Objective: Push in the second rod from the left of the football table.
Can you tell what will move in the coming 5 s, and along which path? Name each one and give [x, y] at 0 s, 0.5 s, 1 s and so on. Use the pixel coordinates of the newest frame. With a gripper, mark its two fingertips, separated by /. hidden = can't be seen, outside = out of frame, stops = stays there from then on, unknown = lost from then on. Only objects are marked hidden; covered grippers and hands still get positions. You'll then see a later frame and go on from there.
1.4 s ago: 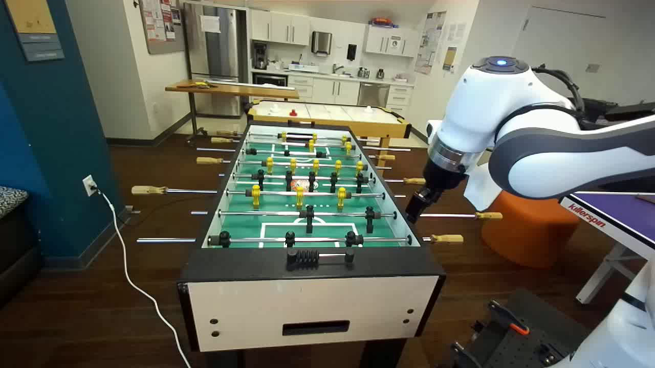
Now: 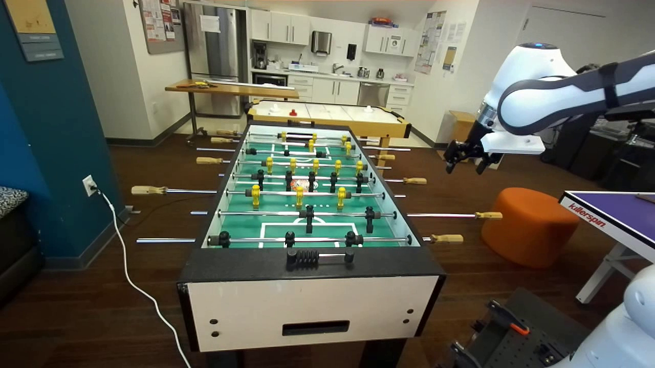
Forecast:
gripper: [475, 171]/[448, 171] [478, 177]/[450, 173] [485, 179]/[457, 170] [493, 189]/[470, 176] [498, 197]/[477, 183] [499, 196]/[480, 182] [505, 199]/[490, 184] [497, 211]/[485, 198] [497, 215]/[485, 203] [493, 217]/[481, 205] [494, 220]/[481, 208]

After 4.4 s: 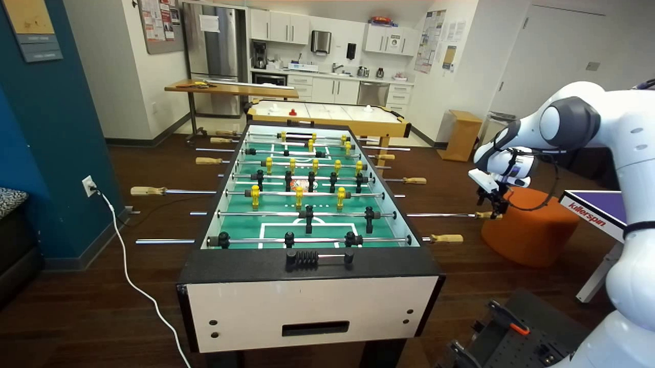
foosball rod with two black players and wooden handle: [346, 215] [346, 215] [346, 215] [346, 215] [345, 215] [342, 215] [327, 215] [309, 215] [293, 215] [281, 215] [275, 215]
gripper: [493, 217]/[481, 205] [494, 219]/[481, 207] [492, 223]/[480, 211] [487, 224]/[478, 215] [485, 221]/[480, 217] [482, 221]/[478, 217] [468, 221]/[463, 216] [452, 221]/[448, 216] [437, 221]/[433, 216] [429, 221]/[425, 215] [422, 221]/[418, 215]

